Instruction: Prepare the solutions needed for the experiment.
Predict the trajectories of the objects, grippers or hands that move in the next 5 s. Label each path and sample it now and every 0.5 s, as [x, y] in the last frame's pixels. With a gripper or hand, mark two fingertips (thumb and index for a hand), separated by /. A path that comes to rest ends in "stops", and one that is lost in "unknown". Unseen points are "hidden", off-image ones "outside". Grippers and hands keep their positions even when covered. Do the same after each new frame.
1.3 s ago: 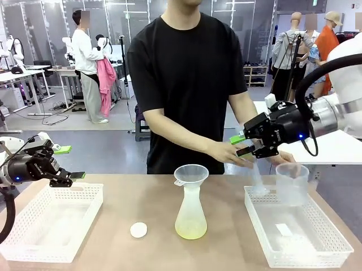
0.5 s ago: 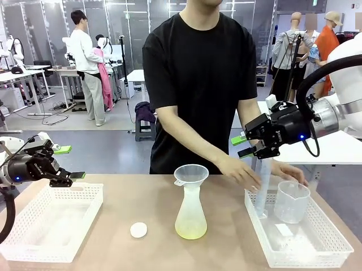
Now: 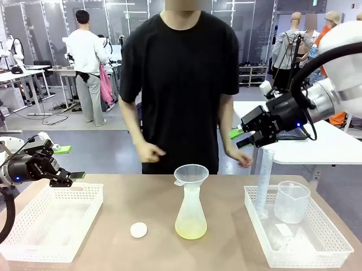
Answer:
hand on the left: [165, 154]/[158, 159] [153, 160]/[147, 166] [141, 167]/[136, 172] [129, 174]/[126, 178] stops
hand on the right: [238, 159]/[242, 165] [227, 163]/[232, 168] [217, 166]/[221, 171] [206, 170]/[211, 173] [209, 172]/[214, 176] [211, 172]/[216, 177] [210, 172]/[215, 177] [208, 172]/[214, 177] stops
robot's right gripper: [237, 145]/[230, 135] [225, 137]/[217, 135] [219, 136]/[212, 136] [220, 137]/[213, 137] [210, 147]/[204, 150] [204, 159]/[198, 162] [202, 168]/[197, 172] [199, 172]/[195, 175] [197, 173]/[197, 173] stops

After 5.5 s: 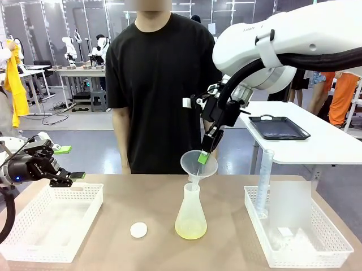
translucent plastic funnel: [199, 166] [204, 155] [211, 145] [242, 155] [276, 171] [294, 184] [296, 195] [286, 217] [276, 220] [277, 219] [281, 225]
conical flask with yellow liquid: [191, 215] [191, 215] [191, 215] [191, 215] [191, 215] [186, 202] [181, 187] [181, 174] [189, 169] [182, 164] [181, 165]
white screw cap: [139, 230] [139, 230] [139, 230] [139, 230] [139, 230] [139, 230] [139, 230] [141, 228] [175, 138] [181, 138] [181, 139]
hand on the left: [130, 173]/[127, 178] [130, 173]/[127, 178] [131, 173]/[128, 178] [132, 173]/[129, 178] [133, 172]/[130, 178] [133, 173]/[128, 177] [135, 172]/[128, 176] [144, 200]/[139, 209] [171, 133]/[177, 147] [180, 133]/[180, 139] [181, 134]/[180, 144]
hand on the right: [206, 172]/[212, 176] [206, 171]/[211, 176] [206, 171]/[211, 176] [198, 173]/[212, 182] [189, 183]/[202, 194] [184, 174]/[188, 187] [183, 157]/[182, 172] [180, 148]/[183, 157] [183, 143]/[187, 153] [179, 142]/[179, 150] [179, 144]/[180, 150]
robot's right gripper: [202, 161]/[202, 161] [204, 150]/[203, 150] [215, 138]/[214, 138] [241, 148]/[241, 148] [279, 167]/[278, 167] [299, 175]/[299, 176] [301, 193]/[301, 193] [298, 200]/[294, 201] [301, 202]/[294, 202] stops

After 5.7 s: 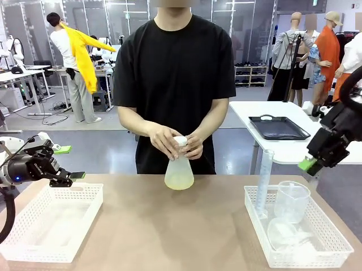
translucent plastic funnel: [286, 234] [286, 234] [286, 234] [286, 234] [286, 234] [286, 234] [286, 234] [286, 234] [284, 231] [278, 222] [288, 163]
conical flask with yellow liquid: [179, 167] [168, 202] [163, 218] stops
white screw cap: [180, 141] [169, 174] [163, 191] stops
clear graduated cylinder: [264, 184] [264, 184] [264, 184] [264, 184] [264, 184] [264, 184] [264, 184] [264, 184] [263, 181] [259, 174] [272, 132]
clear plastic beaker: [292, 202] [292, 202] [292, 202] [292, 202] [292, 202] [292, 202] [292, 202] [292, 202] [290, 200] [285, 193] [294, 144]
white perforated basket: [296, 227] [296, 227] [296, 227] [296, 227] [296, 227] [296, 227] [296, 227] [296, 227] [294, 224] [288, 215] [293, 157]
hand on the left: [181, 136]/[179, 151] [177, 172]/[167, 183] [175, 188]/[159, 199] [159, 174]/[153, 181] [157, 174]/[154, 180] [167, 173]/[165, 178] [194, 172]/[191, 178] [242, 191]/[244, 200] [277, 218]/[286, 230] [278, 224]/[286, 235] [292, 163]/[298, 171]
hand on the right: [178, 146]/[180, 151] [203, 157]/[205, 161] [208, 162]/[210, 165] [199, 160]/[200, 164] [200, 158]/[203, 162] [201, 154]/[203, 159] [214, 150]/[214, 154] [233, 153]/[233, 158] [247, 164]/[251, 171] [244, 169]/[249, 174] [259, 133]/[265, 136]
robot's left gripper: [71, 151]/[84, 174] [71, 151]/[84, 174] [71, 151]/[84, 174] [71, 151]/[84, 174] [71, 151]/[84, 174] [71, 151]/[84, 174] [70, 140]/[83, 161] [83, 147]/[94, 153] [99, 171]/[107, 158] [97, 168]/[107, 157] [102, 179]/[114, 164]
robot's right gripper: [309, 175]/[302, 169] [287, 157]/[286, 142] [294, 158]/[294, 129] [294, 157]/[294, 126] stops

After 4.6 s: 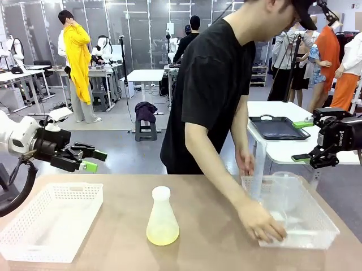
translucent plastic funnel: [277, 220] [291, 149] [284, 125] [281, 126] stops
clear graduated cylinder: [258, 172] [275, 122] [269, 104] [265, 107] stops
clear plastic beaker: [284, 192] [297, 132] [284, 113] [279, 116] stops
white perforated basket: [287, 213] [294, 143] [286, 120] [281, 122] stops
hand on the left: [278, 226]/[286, 235] [295, 148]/[301, 155] [288, 122]/[291, 128] [282, 122]/[284, 128] [280, 124]/[282, 130] [279, 124]/[282, 130] [279, 124]/[282, 130] [279, 124]/[282, 130] [280, 131]/[283, 136] [285, 140]/[290, 145] [287, 142]/[294, 148]
hand on the right: [244, 169]/[248, 175] [263, 124]/[270, 127] [261, 107]/[267, 109] [258, 109]/[264, 110] [257, 111]/[263, 113] [256, 112]/[263, 114] [256, 113]/[263, 114] [256, 114]/[263, 114] [252, 115]/[259, 116] [249, 115]/[254, 117] outside
robot's left gripper: [97, 168]/[107, 157] [104, 183]/[118, 167] [119, 205]/[134, 186] [128, 213]/[141, 194] [133, 216]/[146, 198] [145, 207]/[155, 190] [147, 209]/[157, 192] [145, 203]/[158, 185] [149, 208]/[165, 192] [150, 213]/[169, 198] [154, 219]/[174, 204]

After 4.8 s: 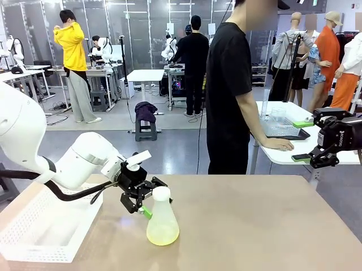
conical flask with yellow liquid: [162, 220] [162, 220] [162, 220] [162, 220] [159, 220] [155, 214] [139, 196] [98, 170] [49, 160] [41, 175] [51, 188]
white screw cap: [161, 193] [161, 193] [161, 193] [161, 193] [160, 194] [158, 188] [140, 170] [94, 144] [37, 133] [27, 149] [37, 163]
robot's left gripper: [152, 218]/[172, 203] [156, 217]/[176, 202] [159, 219]/[179, 205] [165, 216]/[178, 207] [172, 212]/[174, 211] [170, 210]/[175, 207] [157, 190]/[162, 186] [113, 161]/[118, 157] [59, 146]/[63, 141] [47, 158]/[51, 153] [55, 172]/[59, 167]

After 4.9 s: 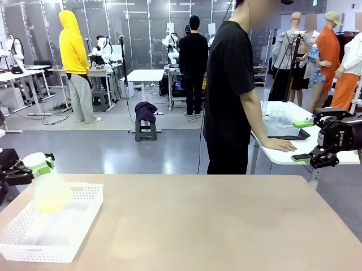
conical flask with yellow liquid: [49, 186] [59, 199] [64, 206] [66, 208] stops
white screw cap: [34, 160] [48, 174] [58, 181] [59, 184] stops
robot's left gripper: [53, 169]/[57, 165] [64, 184]/[68, 179] [73, 191]/[76, 187] [72, 197]/[78, 190] [67, 200]/[79, 187] [66, 201]/[79, 187] [66, 201]/[79, 187] [56, 203]/[69, 188] [28, 198]/[41, 184] outside/[12, 178] outside/[2, 186]

